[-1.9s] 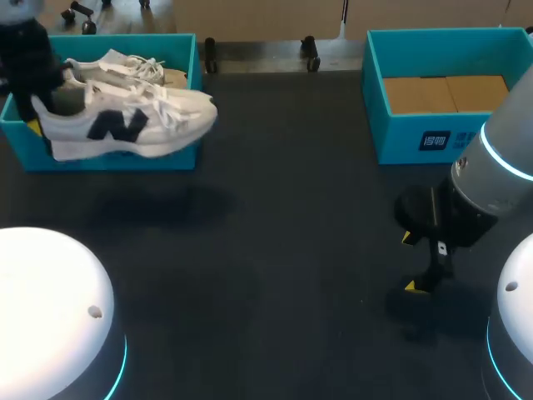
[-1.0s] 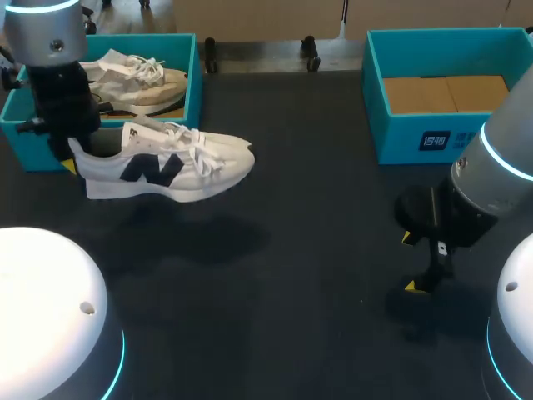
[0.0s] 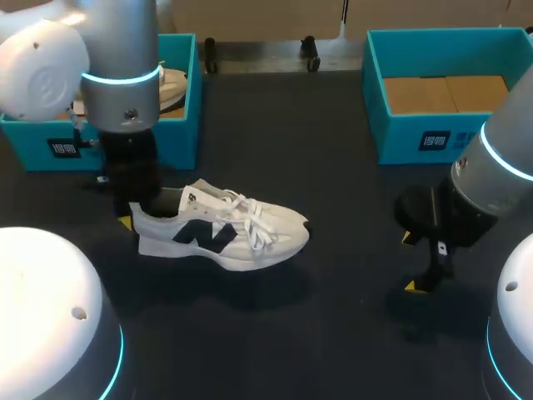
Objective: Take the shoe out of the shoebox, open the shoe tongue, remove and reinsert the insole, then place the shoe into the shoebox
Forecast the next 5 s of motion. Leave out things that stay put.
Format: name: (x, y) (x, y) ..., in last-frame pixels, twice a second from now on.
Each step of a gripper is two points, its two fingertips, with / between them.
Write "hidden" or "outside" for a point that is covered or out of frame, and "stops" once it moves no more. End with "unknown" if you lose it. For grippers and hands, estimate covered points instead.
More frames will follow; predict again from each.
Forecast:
white sneaker with black logo: (219, 227) (224, 229) (242, 248) (258, 266) (266, 277) (271, 286) (278, 297) (285, 307) stops
robot's left gripper: (136, 224)/(131, 226) (141, 227)/(135, 229) (158, 246)/(153, 247) (179, 256)/(174, 257) (188, 267)/(183, 268) (195, 273)/(190, 274) (203, 277)/(198, 278) (210, 284)/(205, 284) (213, 281)/(208, 282) (218, 281)/(205, 282) (241, 275)/(195, 281)

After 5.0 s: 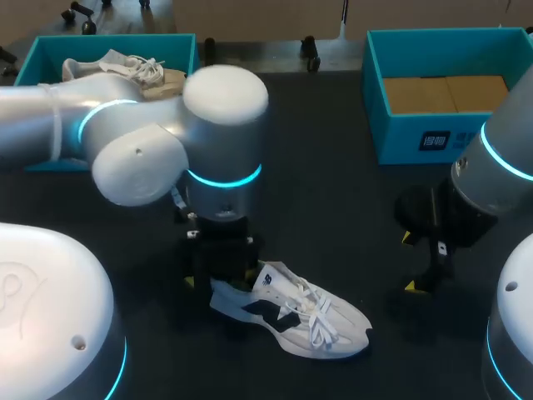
robot's left gripper: (241, 275)/(195, 281) (229, 249)/(181, 264) (198, 233)/(150, 258) (188, 231)/(143, 261) (149, 223)/(115, 260) (130, 228)/(105, 268) (127, 232)/(104, 273) (123, 226)/(104, 263) (121, 244)/(106, 283) (128, 253)/(116, 292) (152, 251)/(141, 291)

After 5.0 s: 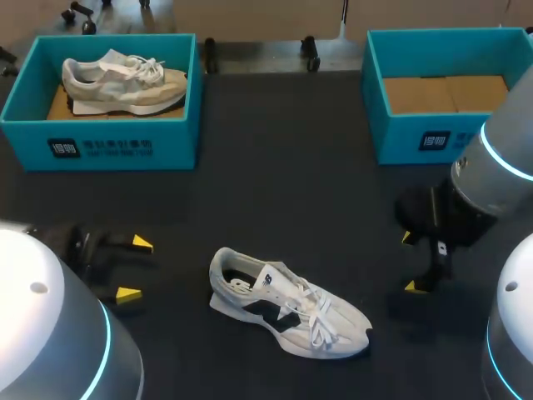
robot's left gripper: (152, 251)/(141, 291) (172, 240)/(158, 278) (179, 244)/(163, 281) (204, 249)/(186, 285) (217, 252)/(197, 287) (227, 255)/(206, 289) (232, 258)/(210, 292) (239, 260)/(217, 294) (244, 264)/(221, 298) (247, 268)/(223, 301) (250, 268)/(226, 301)

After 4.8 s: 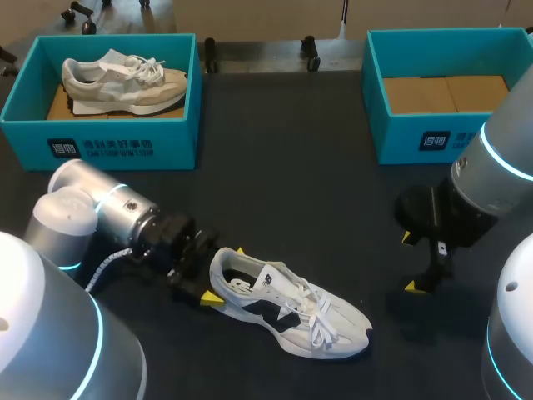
white sneaker with black logo: (288, 307) (288, 307) (288, 307) (288, 307) (285, 303) (282, 298) (279, 290) (279, 285) (281, 283) stops
robot's left gripper: (248, 269)/(224, 302) (253, 270)/(229, 302) (257, 274)/(232, 306) (257, 276)/(234, 306) (255, 276)/(232, 307) (245, 270)/(228, 303) (237, 268)/(228, 303) (237, 271)/(231, 306) (241, 268)/(234, 302) stops
robot's right gripper: (411, 289)/(409, 246) (411, 289)/(409, 246) (411, 289)/(409, 246) (411, 289)/(409, 246) (411, 289)/(409, 246) (411, 289)/(409, 246) (411, 289)/(409, 246) (411, 289)/(409, 246) (411, 289)/(409, 246) (411, 289)/(409, 246) (386, 277)/(399, 240)

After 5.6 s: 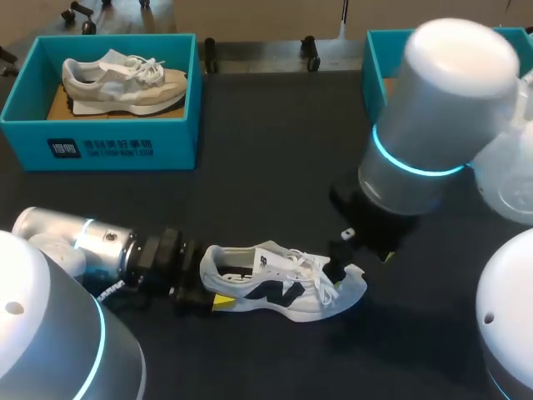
robot's right gripper: (336, 284)/(377, 260) (299, 268)/(353, 265) (267, 268)/(321, 270) (255, 269)/(308, 266) (232, 274)/(283, 267) (236, 275)/(284, 264) (255, 271)/(298, 255) (263, 274)/(304, 256) (268, 271)/(311, 255) (278, 265)/(319, 255) (291, 265)/(305, 263)

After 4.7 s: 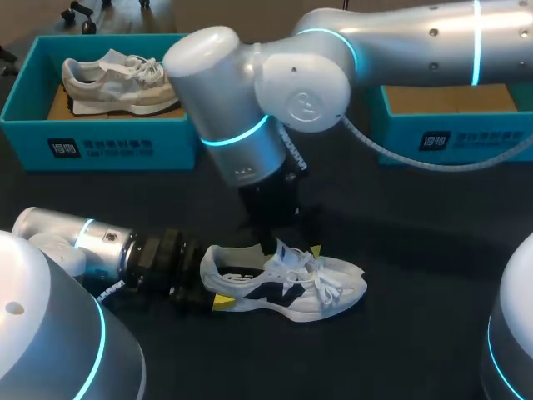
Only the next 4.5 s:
robot's right gripper: (285, 263)/(314, 258) (297, 267)/(298, 267) (308, 265)/(310, 264) (338, 265)/(339, 265) (356, 275)/(366, 272) (360, 271)/(378, 265) (356, 250)/(359, 248) (313, 239)/(313, 239) (288, 241)/(288, 241) (257, 256)/(257, 256)

